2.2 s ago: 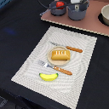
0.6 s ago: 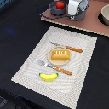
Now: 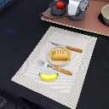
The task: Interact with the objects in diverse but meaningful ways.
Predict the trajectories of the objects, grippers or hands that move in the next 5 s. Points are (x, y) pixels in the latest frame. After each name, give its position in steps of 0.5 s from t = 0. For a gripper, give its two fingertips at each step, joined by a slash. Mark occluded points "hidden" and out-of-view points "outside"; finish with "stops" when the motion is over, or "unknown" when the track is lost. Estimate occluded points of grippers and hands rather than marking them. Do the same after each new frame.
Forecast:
gray two-handled pot: (77, 11) (78, 11) (82, 8) (86, 3) (86, 0) (82, 3) (78, 8) (73, 17) (68, 24) (66, 23) (60, 22)
gripper: (75, 14)/(77, 11) (76, 13)/(76, 13) (79, 11)/(79, 11) (85, 2)/(85, 1) outside outside (73, 6)/(73, 6) (67, 15)/(67, 15) (61, 23)/(62, 23) (59, 22)/(59, 22) (53, 20)/(53, 20)

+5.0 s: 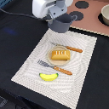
gray two-handled pot: (60, 22) (53, 24) (47, 28) (40, 31) (37, 34) (36, 37) stops
gripper: (53, 20)/(53, 20) (45, 22)/(45, 22) (38, 25)/(38, 25) (30, 29)/(31, 29) (27, 33)/(27, 33) (26, 36)/(26, 36) (25, 36)/(29, 34) (21, 31)/(34, 26) (27, 23)/(43, 17) (39, 22)/(54, 15) (48, 26)/(62, 18)

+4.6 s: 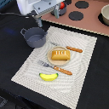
gripper: (41, 22)/(56, 15) (49, 28)/(63, 20) (53, 35)/(67, 27) (54, 37)/(68, 29) (48, 44)/(62, 34) (42, 53)/(53, 41) (37, 61)/(46, 48) (36, 69)/(46, 56) (38, 74)/(47, 59) (39, 76)/(48, 61) (43, 82)/(51, 67)

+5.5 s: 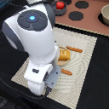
yellow toy banana: hidden hidden (49, 78) (53, 76) (60, 70) hidden (76, 28) (77, 20) (75, 18) (73, 19) (71, 22)
gripper: (46, 85)/(53, 70) (43, 84)/(50, 70) (43, 82)/(47, 73) (45, 78)/(47, 75) (57, 67)/(58, 63) (69, 44)/(70, 40) (75, 30)/(75, 26) (77, 23)/(77, 19) (76, 19)/(76, 16) (74, 20)/(73, 17) (69, 24)/(69, 22)

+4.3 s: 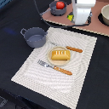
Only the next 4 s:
yellow toy banana: (74, 17) (72, 21) (69, 24) (67, 28) (66, 33) (66, 38) stops
gripper: (75, 19)/(75, 16) (71, 22)/(70, 19) (68, 25)/(67, 23) (67, 29)/(66, 27) (66, 35)/(66, 32) (65, 39)/(65, 34) (70, 33)/(70, 23) (74, 19)/(74, 10) (73, 20)/(73, 10)

